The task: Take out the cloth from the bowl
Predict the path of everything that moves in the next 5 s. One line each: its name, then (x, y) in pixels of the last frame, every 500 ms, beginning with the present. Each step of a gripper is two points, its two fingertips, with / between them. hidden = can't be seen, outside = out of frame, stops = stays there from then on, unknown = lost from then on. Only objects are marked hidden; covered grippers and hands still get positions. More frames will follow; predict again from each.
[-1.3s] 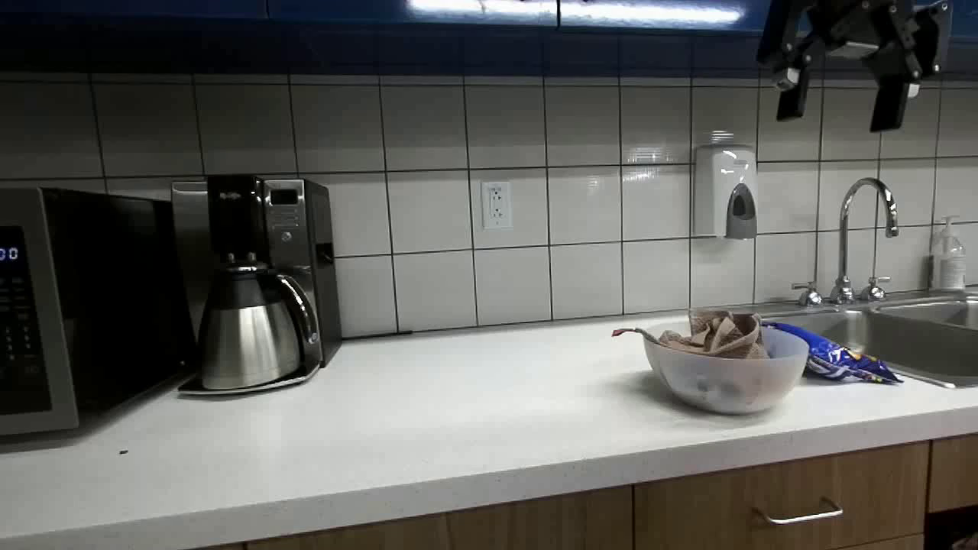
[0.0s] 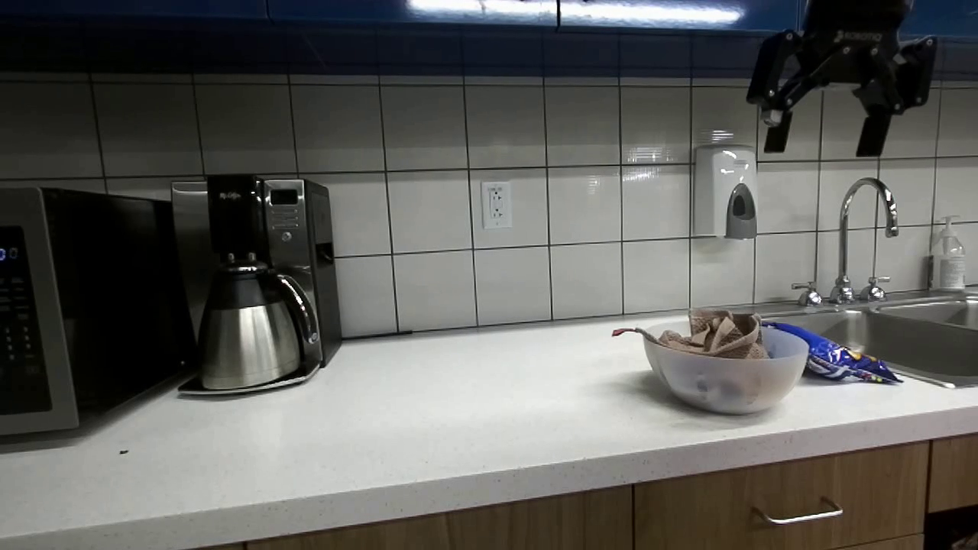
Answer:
brown cloth: (715, 357) (715, 357) (715, 357) (715, 357) (715, 357) (715, 357) (715, 357) (713, 359) (712, 360) (706, 338) (691, 308)
gripper: (861, 155)/(779, 153) (852, 192)/(770, 191) (817, 232)/(741, 229) (787, 275)/(716, 269) (767, 313)/(699, 306) (747, 338)/(682, 331) (746, 358)/(681, 348) (733, 366)/(690, 359) (709, 358)/(704, 357) (700, 329)/(696, 328) (691, 279)/(687, 279)

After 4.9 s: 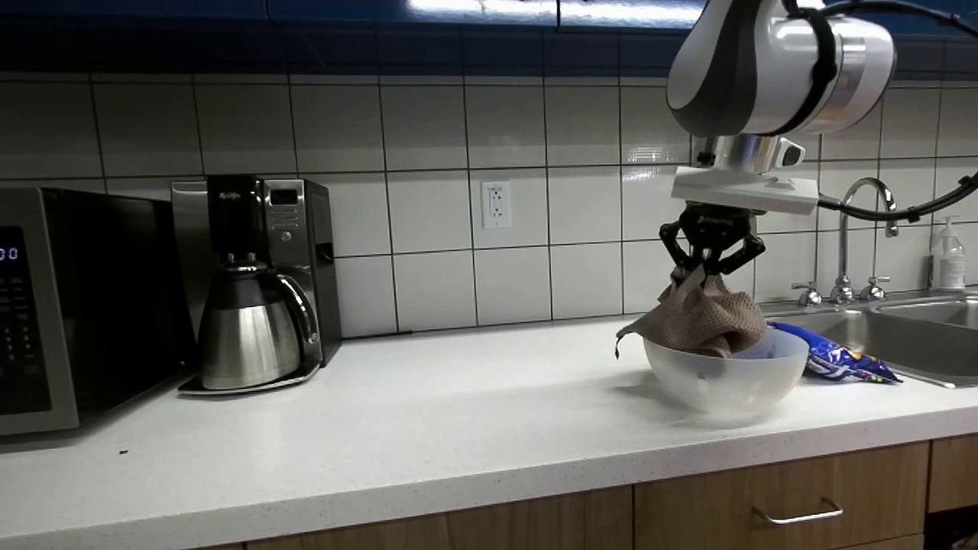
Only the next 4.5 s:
brown cloth: (701, 321) (662, 273) (611, 244) (550, 259) (519, 308) (508, 357) (509, 384) (510, 402) stops
gripper: (696, 294)/(692, 293) (668, 236)/(664, 236) (619, 208)/(615, 207) (556, 220)/(553, 219) (528, 274)/(524, 273) (516, 319)/(512, 319) (533, 332)/(495, 327) (543, 302)/(481, 292) (546, 275)/(477, 260) (585, 262)/(508, 246)

